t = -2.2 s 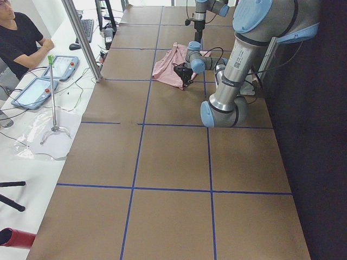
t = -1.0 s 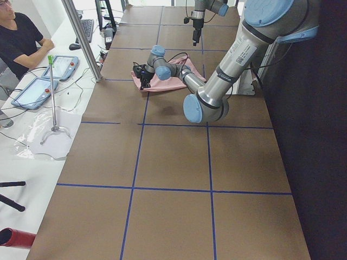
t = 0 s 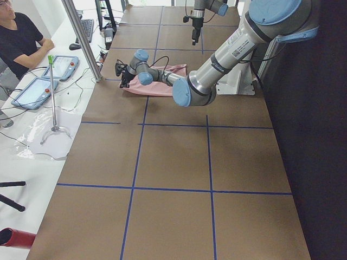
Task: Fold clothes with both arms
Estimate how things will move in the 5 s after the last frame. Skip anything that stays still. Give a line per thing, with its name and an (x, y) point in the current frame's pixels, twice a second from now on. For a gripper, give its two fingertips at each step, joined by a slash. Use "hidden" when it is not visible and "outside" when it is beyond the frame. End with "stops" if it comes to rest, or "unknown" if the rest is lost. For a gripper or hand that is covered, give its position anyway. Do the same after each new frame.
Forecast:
robot's left gripper: (121, 87)/(121, 86) (124, 90)/(124, 80) (141, 87)/(139, 77) (169, 90)/(163, 81) (184, 94)/(176, 87) (189, 95)/(181, 89) (191, 96)/(183, 89) (192, 98)/(185, 91) (190, 96)/(187, 93) (189, 90)/(189, 90) (189, 88)/(189, 88)
robot's right gripper: (193, 46)/(196, 44) (190, 47)/(193, 45) (186, 48)/(189, 45) (183, 49)/(187, 46) (183, 50)/(186, 47) (183, 51)/(186, 47) (183, 51)/(186, 47) (183, 51)/(186, 47) (183, 50)/(186, 47) (183, 50)/(186, 47) (184, 55)/(188, 51)

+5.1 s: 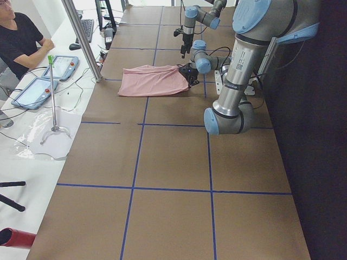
pink shirt: (153, 81) (153, 81) (153, 81) (153, 81) (153, 81) (153, 81) (154, 81) (155, 81) (163, 80) (169, 80) (170, 80)
robot's left gripper: (189, 88)/(189, 88) (189, 88)/(189, 88) (189, 88)/(189, 88) (189, 88)/(189, 87) (189, 87)/(189, 87) (189, 87)/(189, 87) (189, 87)/(189, 87) (189, 87)/(189, 87) (191, 85)/(191, 84) (205, 83)/(205, 83) (209, 80)/(209, 80)
robot's right gripper: (183, 58)/(188, 54) (180, 68)/(185, 63) (178, 72)/(184, 67) (178, 73)/(183, 68) (178, 74)/(184, 68) (178, 74)/(183, 68) (180, 73)/(182, 70) (181, 71)/(181, 71) (183, 69)/(183, 69) (196, 67)/(196, 67) (199, 66)/(199, 66)

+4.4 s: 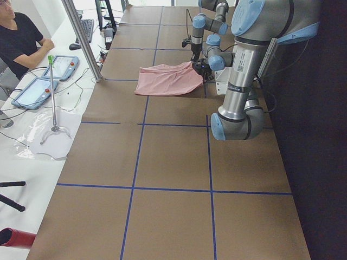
pink shirt: (169, 80) (170, 80) (170, 81) (166, 81) (163, 81) stops
robot's left gripper: (203, 83)/(203, 83) (211, 81)/(210, 81) (194, 80)/(193, 80) (184, 80)/(184, 80) (158, 82)/(158, 82) (135, 90)/(131, 83) (134, 91)/(129, 80) (127, 93)/(124, 80) (116, 111)/(121, 99) (115, 148)/(127, 135) (135, 177)/(147, 161)
robot's right gripper: (194, 68)/(194, 68) (199, 66)/(199, 66) (189, 64)/(189, 64) (180, 66)/(181, 66) (161, 69)/(161, 68) (139, 67)/(143, 64) (132, 58)/(139, 54) (136, 33)/(139, 26) (153, 9)/(153, 4) outside (171, 0)/outside

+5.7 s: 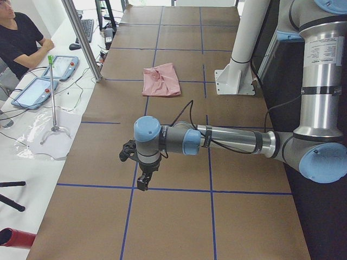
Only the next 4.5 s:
robot's left gripper: (145, 187)/(155, 170) (148, 192)/(157, 174) (149, 193)/(157, 175) (150, 192)/(156, 173) (151, 192)/(156, 173) (151, 192)/(156, 173) (150, 192)/(156, 172) (149, 188)/(154, 169) (147, 184)/(154, 165) (147, 184)/(154, 165)

